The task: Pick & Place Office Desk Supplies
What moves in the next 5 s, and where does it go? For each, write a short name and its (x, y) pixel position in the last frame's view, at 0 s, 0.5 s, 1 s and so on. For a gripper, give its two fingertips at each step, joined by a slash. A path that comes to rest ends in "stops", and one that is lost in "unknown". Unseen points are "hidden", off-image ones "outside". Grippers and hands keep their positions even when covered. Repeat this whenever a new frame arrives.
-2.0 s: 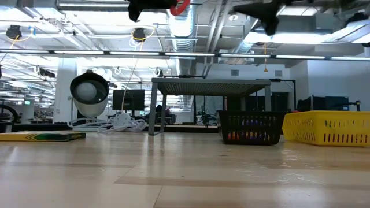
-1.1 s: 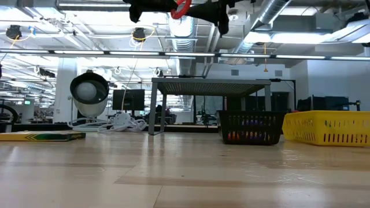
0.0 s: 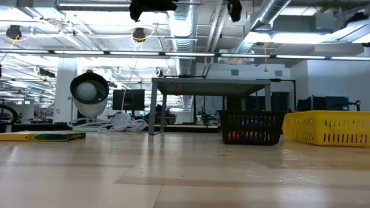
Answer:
red coiled ring: hidden (242, 40) (251, 99) (253, 120) stops
robot's left gripper: (176, 7)/outside (160, 10)/outside (144, 31)/(143, 18) (143, 30)/(142, 17) (131, 29)/(127, 13) (60, 83)/(48, 75) outside outside outside outside outside
robot's right gripper: outside (236, 39)/(236, 40) (243, 101)/(243, 101) (253, 122)/(254, 123) (248, 94)/(250, 100) (240, 53)/(242, 64) (244, 39)/(245, 53) (247, 37)/(246, 51) (250, 32)/(248, 48) (255, 28)/(251, 45) (252, 29)/(250, 46)

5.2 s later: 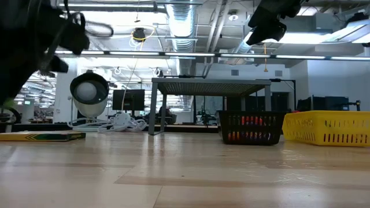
green plastic item: (5, 104) (124, 19) (165, 4) (177, 2) (181, 1) (186, 1) hidden hidden hidden (262, 66) (254, 79)
robot's left gripper: (1, 108)/(0, 107) (129, 7)/(129, 7) (167, 5)/(167, 4) outside outside outside outside outside outside outside outside
robot's right gripper: (250, 28)/(249, 45) (236, 8)/(235, 28) outside outside outside outside outside outside (210, 3)/(210, 4) (252, 67)/(252, 68) (238, 86)/(238, 87)

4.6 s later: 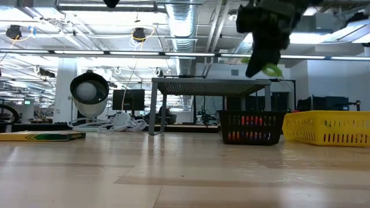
green plastic item: (262, 66) (252, 82) (247, 96) (245, 121) stops
yellow and green crayon box: (40, 136) (40, 136) (40, 136) (40, 136) (40, 136) (40, 136) (41, 136) (43, 136) (55, 137) (106, 137) (110, 137)
robot's left gripper: outside outside (130, 6)/outside (115, 33)/(110, 17) (71, 65)/(77, 54) (40, 96)/(50, 94) (3, 113)/(12, 114) (6, 141)/(15, 139) (18, 143)/(28, 141) (70, 134)/(79, 127) (81, 130)/(89, 121)
robot's right gripper: (248, 75)/(248, 76) (237, 91)/(238, 91) (232, 107)/(233, 109) (236, 100)/(237, 111) (222, 69)/(222, 82) (187, 35)/(187, 49) (171, 58)/(171, 70) (173, 34)/(173, 48) (170, 51)/(169, 63) (135, 85)/(136, 93) (138, 90)/(142, 99)

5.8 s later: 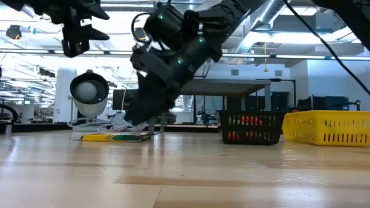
robot's left gripper: (110, 38)/(109, 20) (104, 57)/(104, 40) (103, 56)/(102, 38) (101, 55)/(100, 37) (101, 55)/(99, 36) (98, 53)/(96, 34) (98, 53)/(96, 34) (98, 53)/(96, 34) (97, 52)/(95, 33) stops
robot's right gripper: (126, 121)/(133, 126) (123, 135)/(130, 137) (123, 127)/(131, 131) (125, 115)/(132, 121) (126, 99)/(133, 109) (121, 89)/(126, 103) (124, 86)/(131, 109) (122, 86)/(129, 106) (122, 97)/(132, 109) (125, 122)/(137, 127) (127, 148)/(138, 144)

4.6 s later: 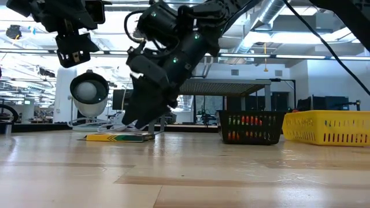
yellow and green crayon box: (120, 138) (120, 138) (121, 138) (123, 138) (125, 138) (127, 138) (128, 138) (128, 138) (128, 138) (125, 137) (121, 133)
robot's right gripper: (125, 124)/(137, 128) (128, 150)/(139, 146) (131, 139)/(142, 136) (131, 139)/(141, 136) (133, 137)/(144, 135) (135, 131)/(146, 130) (136, 131)/(146, 131) (135, 132)/(146, 132) (137, 135)/(150, 136) (136, 151)/(150, 147) (140, 157)/(148, 154)

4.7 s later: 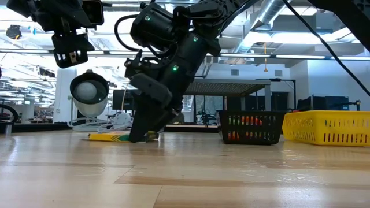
yellow and green crayon box: (124, 136) (119, 132) (129, 116) (143, 98) (155, 74) (165, 52) (167, 47) (161, 37) (159, 34) (157, 31) (156, 29)
robot's left gripper: (93, 49)/(91, 29) (93, 49)/(91, 28) (93, 50)/(91, 28) (108, 58)/(110, 41) (128, 51)/(131, 34) (142, 46)/(146, 22) (135, 39)/(138, 18) (137, 51)/(141, 30) (152, 46)/(154, 26) (153, 28)/(154, 24) (153, 28)/(154, 25)
robot's right gripper: (138, 158)/(150, 153) (141, 156)/(146, 154) (142, 148)/(145, 147) (157, 115)/(160, 115) (170, 70)/(172, 72) (182, 58)/(184, 60) (183, 52)/(184, 53) (177, 43)/(179, 45) (173, 39)/(174, 41) (168, 35)/(170, 38) (166, 34)/(174, 44)

